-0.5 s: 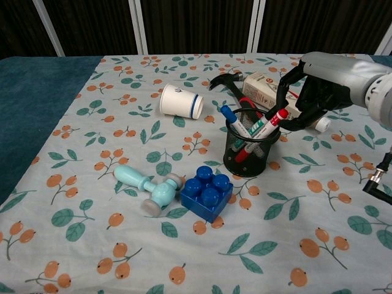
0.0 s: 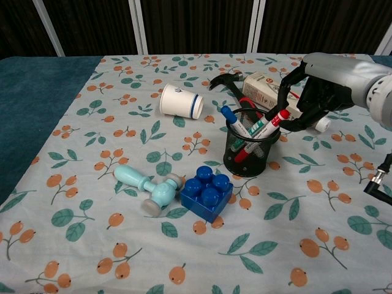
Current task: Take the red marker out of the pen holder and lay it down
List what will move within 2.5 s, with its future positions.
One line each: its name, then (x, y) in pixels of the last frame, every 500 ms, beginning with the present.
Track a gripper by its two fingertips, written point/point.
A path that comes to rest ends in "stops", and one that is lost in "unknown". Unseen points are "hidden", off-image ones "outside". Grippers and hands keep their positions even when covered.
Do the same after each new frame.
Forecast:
red marker: (262, 136) (264, 134) (281, 81) (339, 71) (350, 110) (359, 173)
green marker with black cap: (254, 129) (255, 127) (257, 121) (260, 130) stops
black robot gripper: (281, 108)/(282, 123) (283, 107)/(284, 122) (306, 48)/(306, 63) (372, 38)/(368, 53) (379, 84)/(377, 98) outside

